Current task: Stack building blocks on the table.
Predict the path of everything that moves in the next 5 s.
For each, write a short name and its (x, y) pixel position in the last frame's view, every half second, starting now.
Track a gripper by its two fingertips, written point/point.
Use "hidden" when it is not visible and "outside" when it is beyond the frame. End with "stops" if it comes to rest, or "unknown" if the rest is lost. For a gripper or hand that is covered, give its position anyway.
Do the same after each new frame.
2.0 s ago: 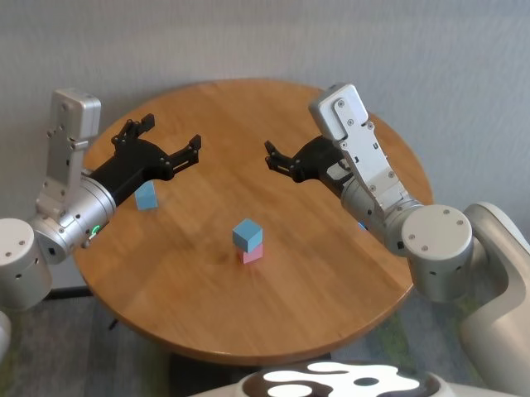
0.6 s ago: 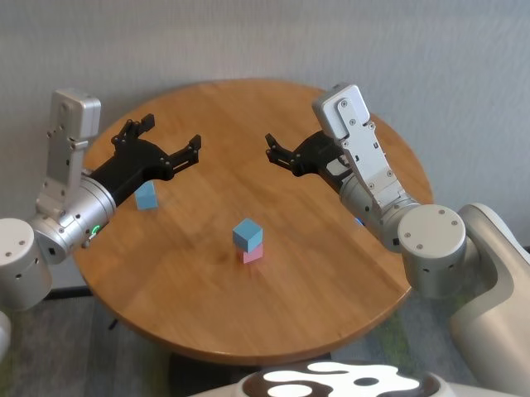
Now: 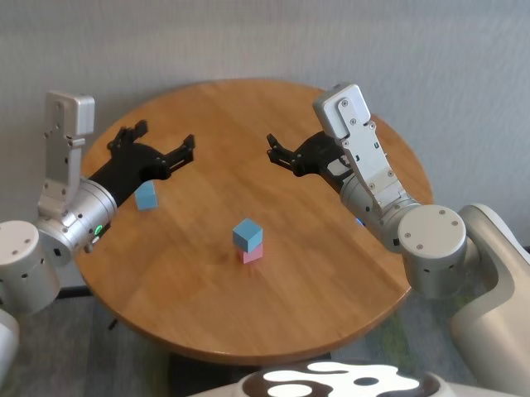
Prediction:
left gripper: (191, 136)/(144, 122) (176, 150)/(126, 140) (166, 162)/(115, 156) (177, 170)/(128, 166) (181, 179)/(132, 177) (180, 186)/(131, 185) (179, 191)/(131, 190) (177, 193)/(130, 192) (176, 194)/(129, 193) (178, 194)/(132, 193) (179, 194)/(134, 194)

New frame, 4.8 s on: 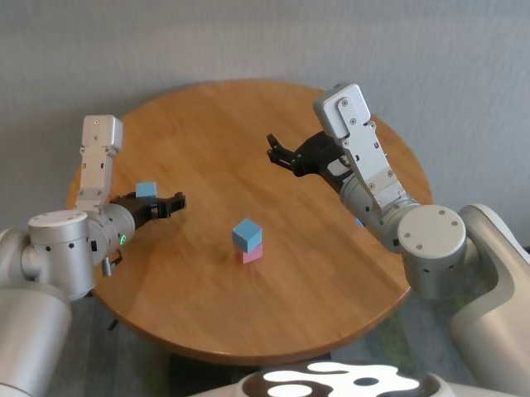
blue cube block: (147, 196) (147, 196) (149, 196) (155, 195) (155, 195) (156, 194) (160, 196) (163, 193) (173, 191) (205, 195) (219, 204)
left gripper: (180, 194)/(134, 194) (177, 194)/(134, 194) (169, 194)/(137, 194) (165, 195)/(141, 196) (165, 195)/(141, 196) (166, 194)/(142, 195) (171, 198)/(146, 196) (174, 198)/(149, 192) (184, 197)/(159, 189) (216, 203)/(190, 192) (229, 212)/(205, 198)

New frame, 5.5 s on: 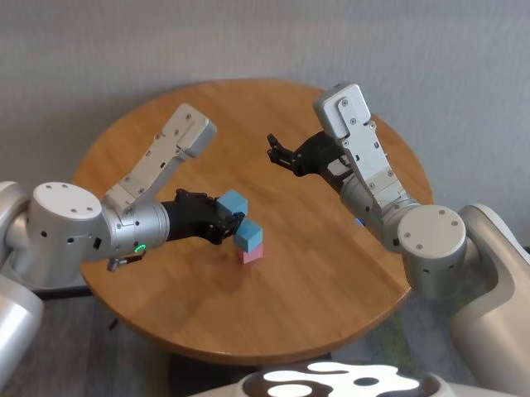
blue cube block: (232, 206) (243, 212) (250, 220) stops
left gripper: (241, 215)/(218, 199) (252, 222)/(229, 205) (259, 230)/(236, 213) (260, 230)/(237, 213) (259, 230)/(236, 213) (259, 232)/(237, 215) (258, 231)/(235, 214) (260, 232)/(236, 213) (266, 232)/(237, 205) (270, 219)/(232, 186) (252, 182)/(208, 153)

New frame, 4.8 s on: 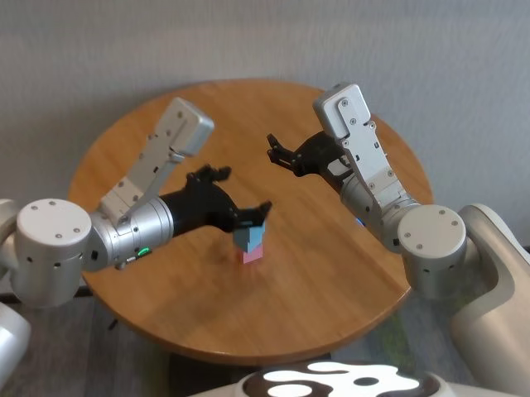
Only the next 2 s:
left gripper: (269, 204)/(229, 170) (226, 148)/(175, 127) (205, 142)/(150, 126) (183, 136)/(126, 125) (161, 130)/(102, 123)
right gripper: (270, 136)/(323, 110) (270, 136)/(323, 110) (261, 138)/(314, 112) (253, 141)/(305, 113) (244, 144)/(296, 115)

